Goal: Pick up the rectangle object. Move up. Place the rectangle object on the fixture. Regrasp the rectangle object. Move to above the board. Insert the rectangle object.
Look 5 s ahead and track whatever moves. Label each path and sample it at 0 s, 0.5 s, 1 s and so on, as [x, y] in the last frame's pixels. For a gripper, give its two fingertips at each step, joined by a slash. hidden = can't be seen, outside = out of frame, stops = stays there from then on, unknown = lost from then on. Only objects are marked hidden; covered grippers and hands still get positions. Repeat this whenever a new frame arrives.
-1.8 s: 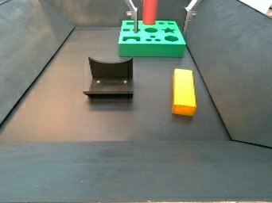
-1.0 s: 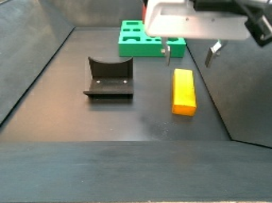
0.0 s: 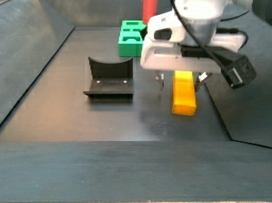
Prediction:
yellow rectangular block: [184, 92] [182, 92] [181, 91] [179, 87] [182, 77] [185, 64] [191, 43] [192, 27] [179, 20] [160, 18] [145, 18]
gripper: [163, 88]/[193, 90] [172, 93]/[186, 94] [172, 92]/[185, 93] [170, 89]/[183, 90] [172, 78]/[186, 79] [174, 66]/[189, 67] [177, 48]/[194, 49] [181, 28]/[199, 29] [166, 24]/[182, 24] [148, 22]/[164, 22] [136, 21]/[152, 21]

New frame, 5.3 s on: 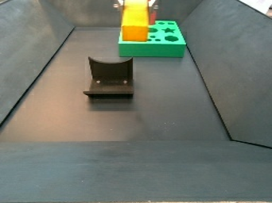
yellow rectangular block: [136, 18] [117, 20] [112, 34] [110, 51] [109, 64] stops
gripper: [125, 21]/[142, 21] [108, 19]/[124, 20] [101, 22]/[117, 23] [103, 53]/[117, 52] [103, 65]/[116, 65] [97, 65]/[122, 65] [91, 49]/[123, 49] [87, 26]/[122, 27] outside outside outside

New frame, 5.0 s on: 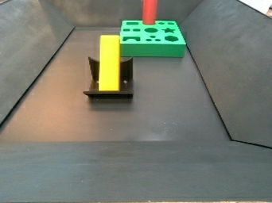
gripper: outside outside outside outside outside outside outside outside outside outside [92, 14]/[126, 11]

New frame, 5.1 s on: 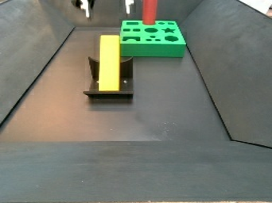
yellow rectangular block: [109, 64] [109, 64] [111, 63] [104, 43] [98, 25] [95, 8] [94, 2] hidden hidden hidden hidden
gripper: [92, 18]/[126, 15] [95, 41]/[126, 39] [104, 52]/[118, 51] [97, 34]/[112, 33] [91, 9]/[108, 8] outside outside outside outside outside outside

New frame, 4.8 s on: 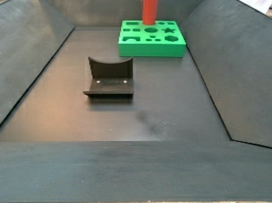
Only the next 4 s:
yellow rectangular block: hidden [133, 1] [133, 4] [134, 6] [139, 7] [138, 7] [137, 8] [136, 9] [133, 12]
green board with shaped holes: [152, 39] [152, 39] [152, 39] [152, 39] [155, 39] [155, 39] [156, 40] [153, 41] [148, 43]
gripper: outside outside outside outside outside outside outside outside [128, 3]/[138, 4]

